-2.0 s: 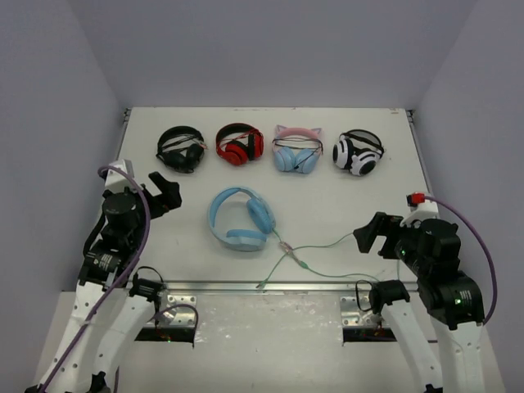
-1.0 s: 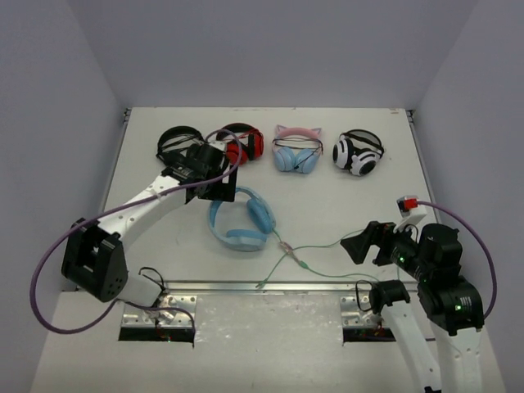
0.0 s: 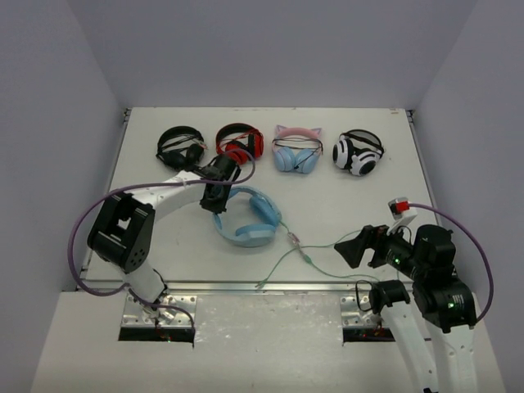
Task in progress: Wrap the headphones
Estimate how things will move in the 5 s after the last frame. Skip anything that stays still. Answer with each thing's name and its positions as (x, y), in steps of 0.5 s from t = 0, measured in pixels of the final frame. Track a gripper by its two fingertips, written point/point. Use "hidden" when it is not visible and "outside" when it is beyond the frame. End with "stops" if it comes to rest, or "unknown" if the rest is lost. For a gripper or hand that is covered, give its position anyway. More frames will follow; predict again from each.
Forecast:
light blue headphones: (248, 217) (249, 202) (237, 162) (234, 153) (246, 190) (254, 208) (260, 216) (265, 224) (254, 206) (246, 190) (239, 176)
green headphone cable: (322, 257) (321, 253) (319, 243) (319, 240) (319, 237) (308, 241) (303, 242) (309, 245) (307, 256) (303, 251) (300, 247)
robot's left gripper: (214, 211)/(217, 212) (210, 196)/(213, 196) (192, 159)/(196, 159) (184, 150)/(188, 150) (206, 178)/(209, 179) (220, 187)/(223, 188) (226, 194)/(229, 196) (235, 200)/(238, 202) (219, 191)/(222, 192) (196, 169)/(200, 170) (181, 163)/(186, 163)
robot's right gripper: (336, 244)/(360, 238) (317, 248)/(330, 234) (307, 229)/(315, 223) (312, 230)/(312, 229) (331, 191)/(331, 190) (295, 203)/(296, 202) (275, 204)/(275, 204) (277, 195)/(277, 195) (295, 200)/(310, 186) (301, 238)/(321, 223) (303, 251)/(309, 246)

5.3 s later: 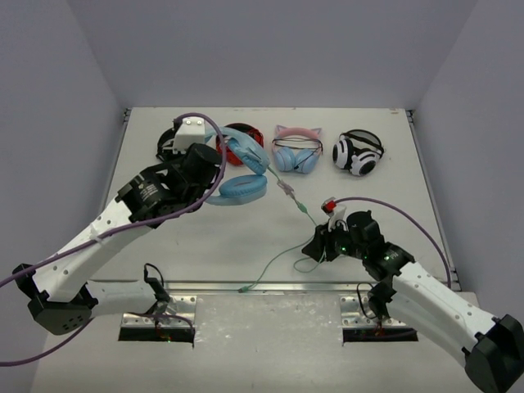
light blue headphones: (234, 166) (240, 172) (238, 171) (233, 167) (245, 188) (261, 214) (266, 225) stops
green headphone cable: (297, 245) (306, 251) (306, 250) (305, 249) (305, 248) (305, 247) (299, 245) (296, 240) stops
robot's left gripper: (184, 163)/(188, 163) (193, 167)/(197, 167) (190, 167)/(194, 167) (183, 163)/(187, 163) (200, 166)/(204, 166) (230, 195)/(233, 197) (240, 203)/(243, 205) stops
robot's right gripper: (302, 250)/(309, 245) (292, 246)/(308, 233) (311, 247)/(320, 243) (320, 252)/(320, 252) (320, 230)/(321, 230) (297, 217)/(297, 217) (280, 207)/(280, 206) (285, 192)/(286, 191) (287, 189)/(287, 188) (283, 194)/(283, 193) (282, 192)/(283, 191)

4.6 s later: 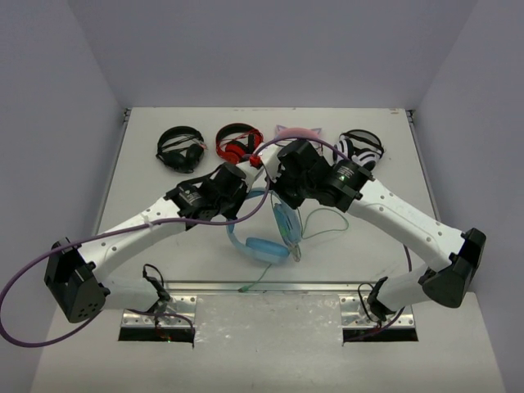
light blue headphones: (265, 228) (267, 226) (266, 221) (268, 216) (271, 210) (255, 173) (235, 136) (227, 123) (241, 145) (248, 172) (251, 196)
green headphone cable: (296, 237) (296, 236) (295, 238) (294, 237) (288, 231) (279, 209) (267, 185) (258, 181) (262, 199) (265, 217) (271, 233)
robot's left gripper: (236, 204)/(238, 206) (236, 204)/(239, 206) (234, 201)/(237, 203) (233, 192)/(236, 193) (240, 189)/(243, 190) (216, 163)/(220, 163) (189, 144)/(193, 143) (184, 133)/(188, 131) (189, 138)/(193, 136) (204, 178)/(207, 178) (208, 190)/(211, 190)
robot's right gripper: (281, 196)/(281, 195) (284, 190)/(284, 190) (290, 187)/(290, 187) (300, 193)/(301, 192) (294, 195)/(301, 189) (264, 198)/(270, 189) (256, 200)/(257, 198) (243, 218)/(243, 218) (237, 229)/(237, 228) (261, 215)/(261, 214) (272, 191)/(274, 186)

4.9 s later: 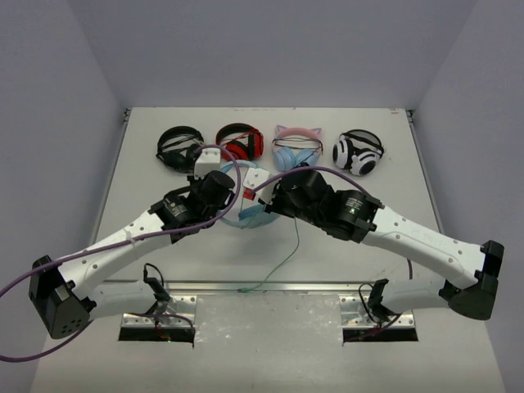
light blue headphones: (251, 195) (254, 205) (255, 210) (238, 175) (239, 164) (245, 164) (244, 166) (245, 167) (239, 160) (238, 135) (236, 117)
green headphone cable: (270, 232) (279, 242) (297, 263) (272, 211) (253, 195) (256, 188) (255, 184) (252, 183) (248, 183) (250, 193) (251, 204)
robot's left gripper: (208, 188)/(211, 188) (214, 197)/(217, 197) (213, 199)/(216, 200) (189, 177)/(193, 176) (191, 165)/(195, 164) (197, 164)/(201, 164) (196, 163)/(199, 163) (195, 160)/(199, 160) (191, 157)/(195, 157) (177, 139)/(181, 137) (186, 124)/(190, 122)
robot's right gripper: (273, 194)/(274, 190) (276, 168)/(279, 162) (285, 167)/(299, 150) (307, 218)/(326, 207) (283, 217)/(298, 201) (265, 189)/(282, 174) (257, 164)/(274, 150) (246, 165)/(254, 156) (242, 157)/(243, 157) (245, 217)/(245, 216) (245, 244)/(245, 244)

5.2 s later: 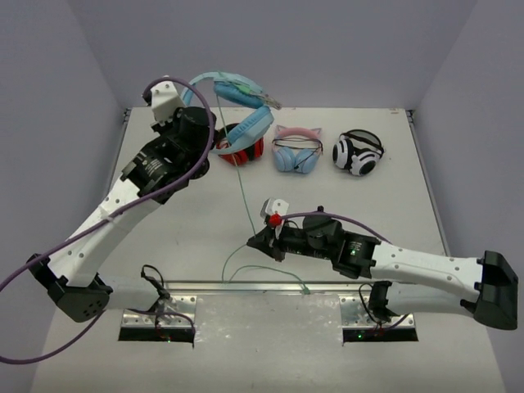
light blue headphones: (233, 114) (245, 164) (256, 194) (255, 195) (254, 190) (266, 200) (272, 209) (270, 215) (268, 217) (261, 200) (252, 170)
green headphone cable: (250, 208) (259, 228) (272, 231) (272, 231) (275, 226) (284, 227) (290, 228) (288, 228) (286, 227) (286, 215) (272, 183)
robot's left gripper: (181, 123)/(184, 122) (197, 164)/(201, 163) (215, 184)/(218, 184) (210, 184)/(213, 185) (199, 172)/(202, 172) (221, 180)/(225, 182) (240, 191)/(243, 193) (241, 192)/(244, 194) (236, 195)/(239, 197) (221, 174)/(225, 176) (202, 153)/(206, 154)
robot's right gripper: (247, 243)/(247, 242) (264, 219)/(265, 218) (283, 191)/(284, 190) (297, 191)/(297, 191) (302, 192)/(302, 191) (303, 173)/(303, 172) (295, 170)/(296, 169) (296, 175)/(297, 174) (295, 177)/(300, 170) (285, 187)/(287, 185) (272, 191)/(273, 190)

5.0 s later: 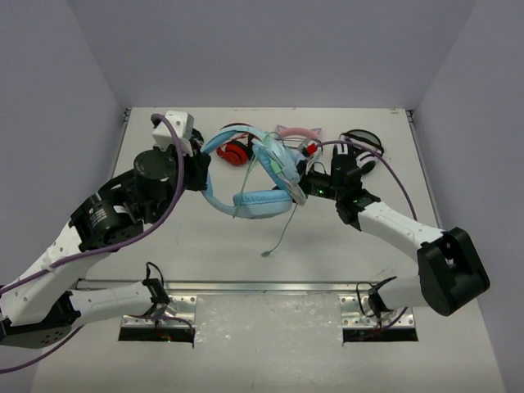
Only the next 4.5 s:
light blue headphones: (251, 173) (267, 123) (251, 102) (252, 150) (254, 199) (258, 218) (262, 230) (265, 235) (270, 226) (274, 217)
green headphone cable: (272, 185) (281, 141) (257, 126) (256, 165) (256, 205) (260, 221) (265, 231) (270, 234) (276, 226) (283, 218)
robot's left gripper: (204, 155)/(208, 156) (215, 120)/(219, 119) (201, 107)/(205, 105) (197, 146)/(201, 144) (212, 189)/(216, 189) (226, 205)/(230, 206) (228, 213)/(232, 214) (233, 209)/(236, 211) (225, 195)/(229, 197) (238, 192)/(241, 193)
robot's right gripper: (272, 189)/(273, 189) (261, 212)/(262, 211) (240, 226)/(240, 226) (245, 227)/(245, 226) (261, 221)/(261, 220) (273, 202)/(273, 201) (278, 196)/(279, 195) (284, 192)/(284, 190) (289, 193)/(290, 190) (295, 195)/(304, 182)

